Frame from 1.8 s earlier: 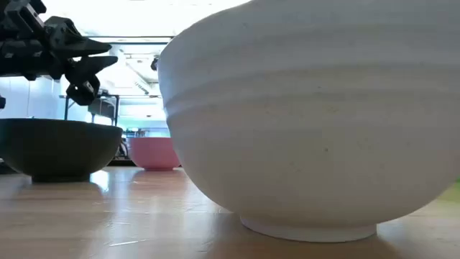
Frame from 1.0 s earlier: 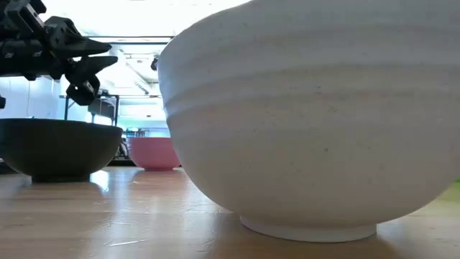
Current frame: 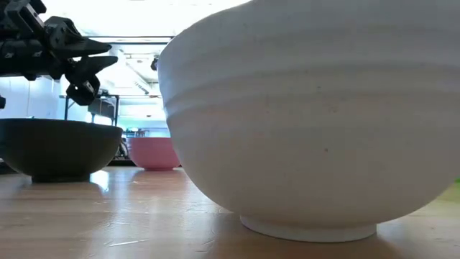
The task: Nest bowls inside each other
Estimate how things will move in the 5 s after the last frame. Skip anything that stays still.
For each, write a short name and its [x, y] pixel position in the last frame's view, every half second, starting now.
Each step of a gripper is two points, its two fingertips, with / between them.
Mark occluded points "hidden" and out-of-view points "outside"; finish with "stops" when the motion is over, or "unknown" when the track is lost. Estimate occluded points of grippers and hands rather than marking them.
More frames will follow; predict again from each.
robot's left gripper: [116, 69]/[112, 61] [116, 69]/[112, 61] [116, 69]/[112, 61] [118, 56]/[114, 46] outside outside outside outside outside [101, 8]/outside [99, 3]/outside
robot's right gripper: [351, 83]/[351, 83] [351, 83]/[351, 83] [347, 87]/[347, 87] [346, 79]/[346, 79] [392, 6]/[392, 6] outside outside outside [357, 22]/[356, 22] [361, 94]/[361, 94] [342, 105]/[347, 108]

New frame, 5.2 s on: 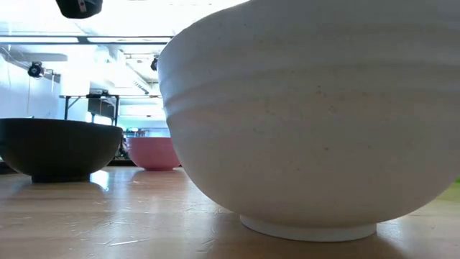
robot's left gripper: [98, 1]/outside outside outside outside outside [117, 12]/[116, 3] [121, 40]/[121, 32] [100, 11]/[93, 1] [70, 4]/outside [38, 41]/[28, 31] [42, 37]/[32, 26]
robot's right gripper: [339, 117]/[344, 118] [333, 144]/[335, 143] [331, 152]/[333, 151] [334, 154]/[335, 154] [335, 131]/[335, 131] [321, 48]/[321, 48] outside outside outside [249, 74]/[249, 74] [263, 105]/[263, 105]

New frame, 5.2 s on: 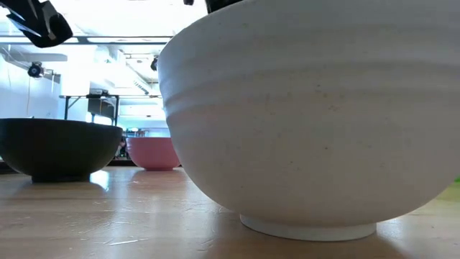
robot's left gripper: [44, 33]/[34, 21] [45, 31]/[35, 20] [46, 32]/[36, 21] [46, 32]/[36, 21] [47, 30]/[37, 19] [48, 31]/[38, 20] [49, 34]/[39, 23] [61, 45]/[53, 36] [56, 83]/[58, 79] [40, 106]/[46, 102] [35, 135]/[41, 134]
robot's right gripper: [266, 111]/[266, 111] [266, 118]/[266, 118] [264, 120]/[263, 120] [241, 65]/[242, 69] [260, 95]/[260, 95] [253, 100]/[253, 100] [243, 73]/[243, 73] outside outside [293, 4]/[293, 4] [294, 1]/[294, 1]

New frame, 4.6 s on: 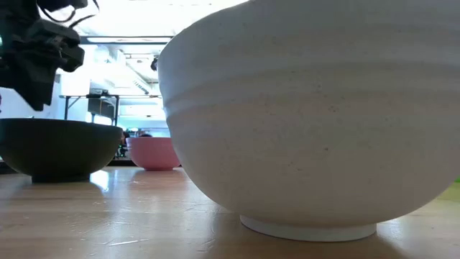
black bowl: [57, 150] [57, 150] [68, 125] [121, 37] hidden hidden hidden hidden hidden hidden hidden
robot's left gripper: [42, 111]/[48, 107] [36, 139]/[41, 138] [55, 143]/[55, 143] [155, 41]/[155, 41] [237, 18]/[237, 18] [244, 79]/[244, 79] [236, 106]/[236, 106] [238, 107]/[238, 107] [237, 116]/[237, 116] [233, 124]/[237, 121] [227, 87]/[236, 78]
robot's right gripper: [293, 4]/[293, 4] [294, 1]/[294, 1] [294, 1]/[294, 1] [299, 15]/[299, 15] [329, 5]/[329, 5] [354, 13]/[354, 13] [352, 19]/[352, 19] [352, 20]/[352, 20] [351, 21]/[351, 21] [351, 20]/[351, 20] [339, 17]/[339, 17]

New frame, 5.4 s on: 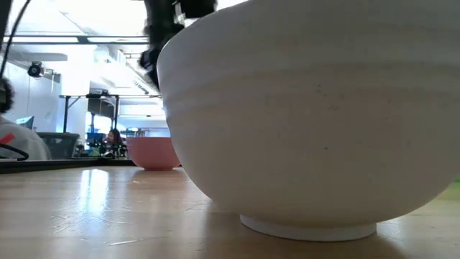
pink bowl: [157, 153] [157, 153] [157, 153] [162, 125] [189, 51] hidden hidden hidden hidden hidden hidden
robot's left gripper: [168, 104]/[174, 102] [155, 112]/[163, 110] [160, 140]/[167, 139] [165, 124]/[166, 123] outside [202, 27]/[202, 27] [237, 37]/[237, 37] [219, 53]/[219, 53] [218, 73]/[213, 72] [226, 44]/[210, 39] outside
robot's right gripper: [323, 24]/[323, 24] [321, 23]/[321, 23] [320, 24]/[320, 24] [320, 24]/[320, 24] [318, 28]/[318, 28] [334, 32]/[334, 32] [350, 19]/[350, 19] [351, 21]/[351, 21] [351, 21]/[351, 21] [351, 21]/[351, 21] [317, 23]/[317, 23]

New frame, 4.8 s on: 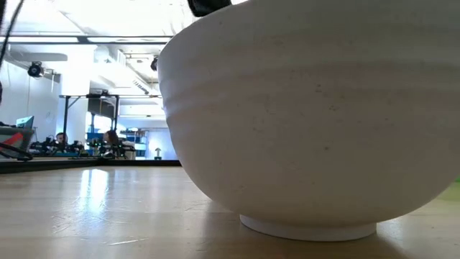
lavender bowl: hidden hidden hidden hidden hidden hidden hidden hidden [253, 25] [252, 35] hidden
robot's left gripper: [230, 16]/[229, 8] outside outside outside outside outside outside outside outside stops
robot's right gripper: [337, 24]/[337, 24] [290, 70]/[289, 72] [272, 118]/[268, 118] [253, 134]/[250, 134] [260, 157]/[259, 156] [258, 107]/[258, 108] outside outside outside [251, 62]/[251, 62] [257, 74]/[256, 76]

